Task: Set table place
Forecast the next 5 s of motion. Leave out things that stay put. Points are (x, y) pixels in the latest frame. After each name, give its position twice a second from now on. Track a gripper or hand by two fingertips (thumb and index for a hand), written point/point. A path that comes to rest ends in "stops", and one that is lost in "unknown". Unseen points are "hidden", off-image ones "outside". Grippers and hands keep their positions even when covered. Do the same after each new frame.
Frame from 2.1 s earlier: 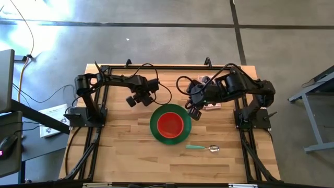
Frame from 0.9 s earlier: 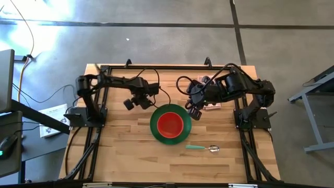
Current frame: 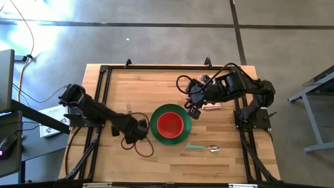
fork with orange handle: (131, 120) (139, 130) (141, 129) (142, 127) hidden hidden (141, 124) stops
robot's left gripper: (132, 128)/(131, 128) (138, 133)/(137, 133) (139, 131)/(138, 132) (141, 133)/(139, 133) (144, 131)/(140, 132) (147, 126)/(143, 129) (130, 113)/(130, 114) (133, 114)/(133, 115) (136, 114)/(136, 114) (136, 112)/(136, 112) (138, 111)/(138, 111)

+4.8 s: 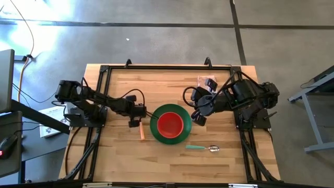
robot's left gripper: (137, 111)/(137, 111) (139, 111)/(139, 111) (145, 109)/(145, 109) (148, 104)/(148, 104) (155, 104)/(155, 104) stops
robot's right gripper: (191, 103)/(192, 100) (191, 103)/(192, 100) (192, 105)/(194, 103) (221, 128)/(223, 127) (220, 149)/(222, 149) (220, 149)/(221, 149) (218, 151)/(220, 151) (219, 150)/(222, 149) (216, 146)/(221, 146) (215, 149)/(219, 148) (217, 147)/(217, 147)

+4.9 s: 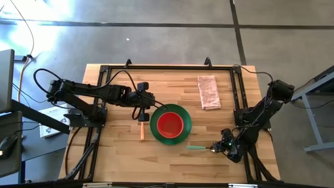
spoon with teal handle: (204, 148) (201, 148) (202, 134) (195, 121) (187, 108) (183, 104) (181, 103) (178, 102) hidden hidden hidden
robot's left gripper: (155, 103)/(155, 103) (155, 103)/(155, 103) (167, 114)/(165, 117) (176, 113)/(174, 120) (177, 103)/(176, 110) (174, 105)/(173, 112) (170, 106)/(169, 111) (170, 106)/(170, 108) (168, 109)/(167, 110) (163, 110)/(163, 111) (141, 104)/(141, 105)
robot's right gripper: (216, 148)/(218, 148) (215, 148)/(215, 148) (218, 133)/(218, 133) (211, 108)/(211, 108) (199, 101)/(199, 101) (196, 97)/(196, 97) (193, 96)/(193, 96) (194, 97)/(194, 97) (194, 99)/(194, 99) (194, 103)/(196, 99) (204, 90)/(208, 86)

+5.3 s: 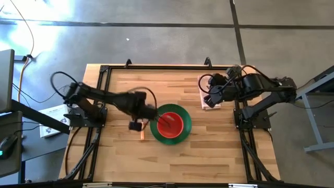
robot's left gripper: (141, 110)/(141, 111) (147, 112)/(146, 114) (149, 109)/(148, 110) (151, 109)/(151, 110) (151, 108)/(150, 109) (148, 109)/(147, 111) (150, 110)/(150, 111) (151, 109)/(149, 113) (157, 105)/(155, 110) (156, 96)/(155, 100) (128, 88)/(128, 88)
robot's right gripper: (207, 86)/(211, 82) (208, 86)/(212, 81) (208, 86)/(212, 82) (208, 86)/(212, 82) (208, 87)/(212, 83) (208, 87)/(212, 83) (208, 87)/(212, 82) (208, 87)/(212, 82) (208, 87)/(212, 82) (221, 81)/(222, 80) (228, 90)/(228, 90)

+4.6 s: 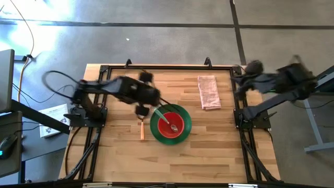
robot's left gripper: (152, 93)/(152, 94) (128, 92)/(128, 92) (133, 103)/(133, 103) (130, 105)/(130, 105) (130, 102)/(130, 102) (131, 100)/(131, 100) stops
robot's right gripper: (229, 79)/(229, 79) (225, 95)/(225, 95) (213, 100)/(213, 100) (219, 96)/(219, 96) (213, 100)/(213, 100) (215, 99)/(215, 99) (211, 100)/(211, 100) stops

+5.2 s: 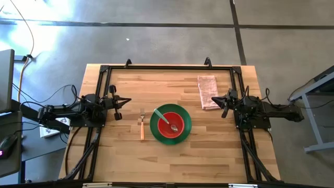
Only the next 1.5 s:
human hand: outside (1, 154)/(8, 145) (0, 151)/(6, 142) (0, 149)/(3, 140)

